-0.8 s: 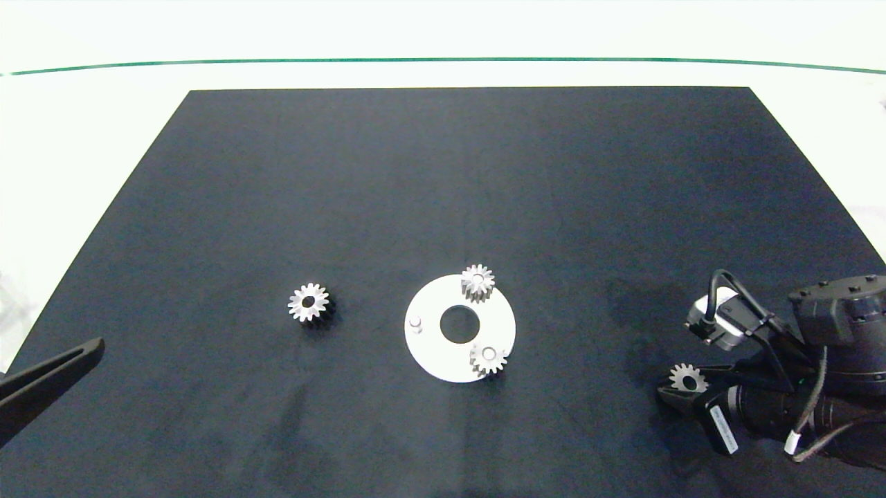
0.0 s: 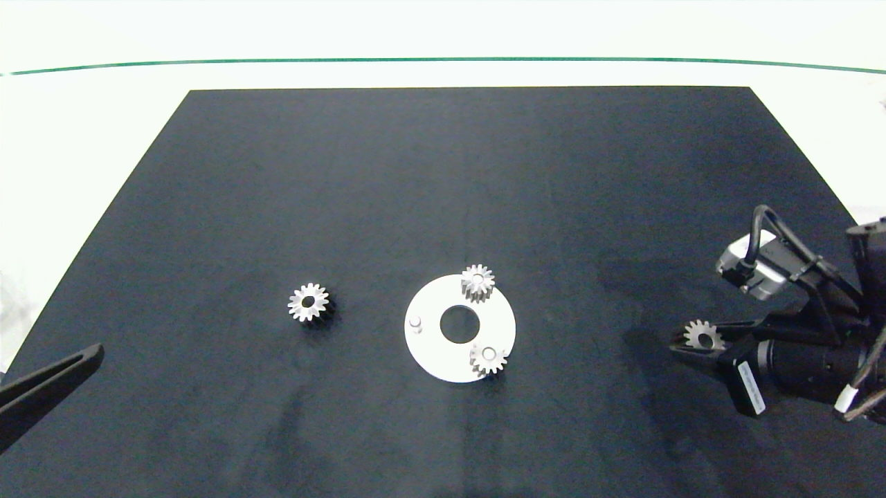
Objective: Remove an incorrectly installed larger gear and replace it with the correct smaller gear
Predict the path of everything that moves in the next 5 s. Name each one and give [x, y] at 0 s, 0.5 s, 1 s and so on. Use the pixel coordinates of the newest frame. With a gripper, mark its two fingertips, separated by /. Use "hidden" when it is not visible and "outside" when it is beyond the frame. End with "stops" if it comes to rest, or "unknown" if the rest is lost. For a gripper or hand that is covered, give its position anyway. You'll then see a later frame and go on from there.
small silver gear: [702, 340] [638, 277] [527, 278] [466, 290] [435, 302] [418, 308] [411, 311] [411, 317] [422, 325] [421, 326] [422, 332]
robot's left gripper: outside/[95, 359] outside/[70, 383] outside/[48, 388] outside/[39, 390] outside/[27, 392] outside/[19, 393] outside/[16, 394] outside/[17, 400] outside/[12, 402] outside/[3, 414] outside/[1, 414]
robot's right gripper: [685, 338]/[698, 330] [618, 279]/[631, 269] [514, 284]/[526, 273] [453, 296]/[465, 284] [424, 306]/[436, 294] [406, 311]/[417, 300] [401, 316]/[412, 305] [402, 322]/[413, 311] [412, 330]/[422, 318] [386, 356]/[442, 296] [386, 356]/[443, 296]

